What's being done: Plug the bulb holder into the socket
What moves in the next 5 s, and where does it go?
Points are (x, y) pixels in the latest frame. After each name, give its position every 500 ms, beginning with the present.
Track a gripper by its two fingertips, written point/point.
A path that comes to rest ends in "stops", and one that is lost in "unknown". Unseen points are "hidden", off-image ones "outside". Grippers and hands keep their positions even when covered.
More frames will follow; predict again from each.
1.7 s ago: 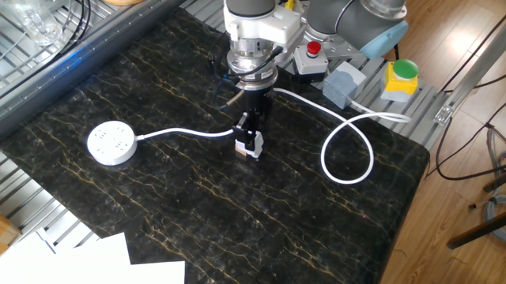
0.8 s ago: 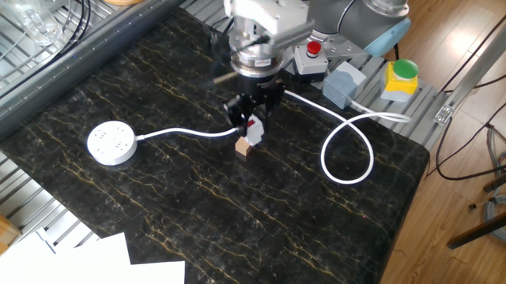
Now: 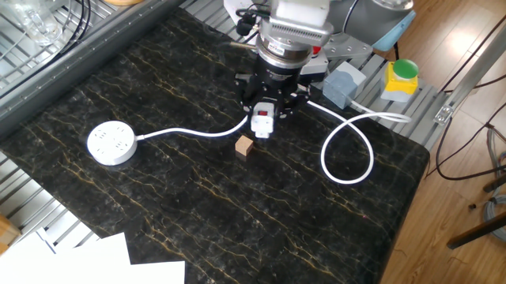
white bulb holder with red switch: (263, 120) (260, 118) (258, 115) (256, 113) (256, 113) (255, 114) (254, 115) (244, 118) (232, 121) (224, 122) (216, 124)
black two-finger gripper: (251, 115)/(275, 119) (249, 112)/(272, 118) (247, 109)/(269, 116) (246, 108)/(268, 115) (246, 108)/(268, 115) (245, 108)/(267, 116) (244, 109)/(266, 116) (234, 112)/(256, 119) (221, 116)/(243, 122) (213, 117)/(235, 124) (206, 118)/(226, 126)

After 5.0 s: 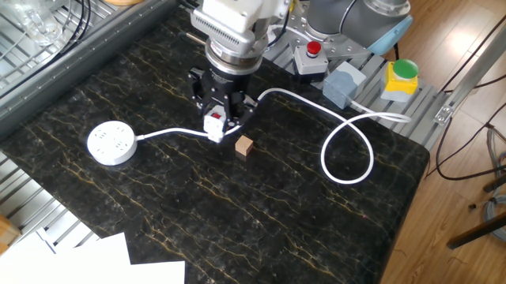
white bulb holder with red switch: (216, 124) (201, 125) (185, 127) (178, 128) (194, 128) (192, 124) (174, 121) (169, 123) (165, 125) (156, 125) (136, 124)
black two-finger gripper: (206, 118)/(226, 126) (190, 120)/(211, 128) (175, 122)/(196, 129) (168, 123)/(189, 130) (184, 123)/(205, 130) (182, 119)/(203, 126) (164, 116)/(185, 124) (159, 118)/(178, 126) (155, 119)/(172, 129) (147, 119)/(164, 129) (128, 117)/(145, 127)

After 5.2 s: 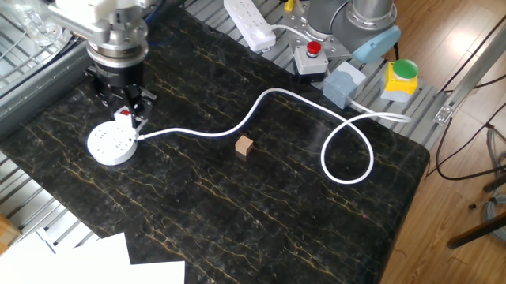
white bulb holder with red switch: (126, 122) (133, 119) (145, 119) (157, 120) (153, 119) (148, 119) (141, 120) (134, 121) (111, 115) (94, 111) (97, 112)
black two-finger gripper: (118, 115)/(134, 126) (124, 112)/(141, 122) (135, 113)/(153, 122) (147, 114)/(167, 123) (143, 114)/(163, 122) (139, 114)/(158, 123) (132, 114)/(151, 124) (126, 114)/(143, 125) (103, 108)/(119, 118) (85, 104)/(100, 114) (89, 105)/(104, 116)

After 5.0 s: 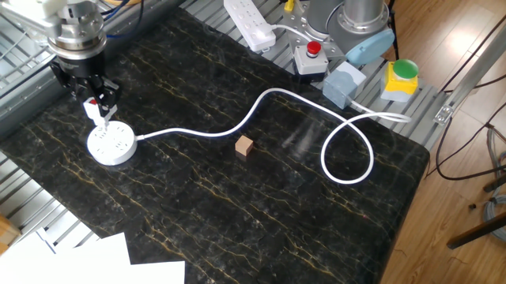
white bulb holder with red switch: (97, 112) (103, 112) (107, 111) (112, 109) (115, 108) (114, 109) (111, 112) stops
black two-finger gripper: (89, 105)/(104, 116) (95, 104)/(109, 115) (99, 103)/(113, 114) (104, 102)/(118, 112) (108, 101)/(121, 111) (107, 102)/(119, 112) (105, 104)/(116, 115) stops

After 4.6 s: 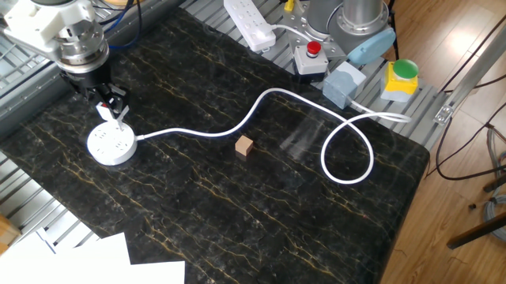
black two-finger gripper: (104, 106)/(115, 118) (105, 108)/(115, 119) (105, 109)/(115, 120) (105, 110)/(115, 121) (104, 112)/(115, 124) (102, 115)/(114, 127) (106, 115)/(118, 127) (104, 117)/(118, 129) stops

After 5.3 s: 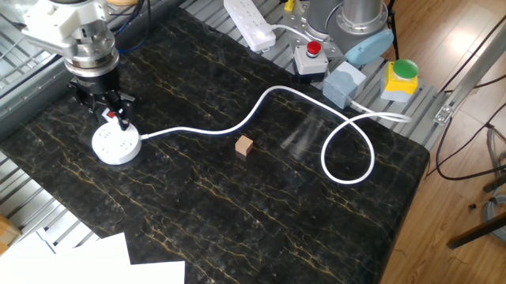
black two-finger gripper: (101, 116)/(124, 129) (102, 115)/(126, 129) (103, 112)/(125, 125) (104, 111)/(126, 123) (105, 109)/(127, 121) (106, 108)/(128, 120) (107, 108)/(128, 120) (108, 111)/(123, 125) stops

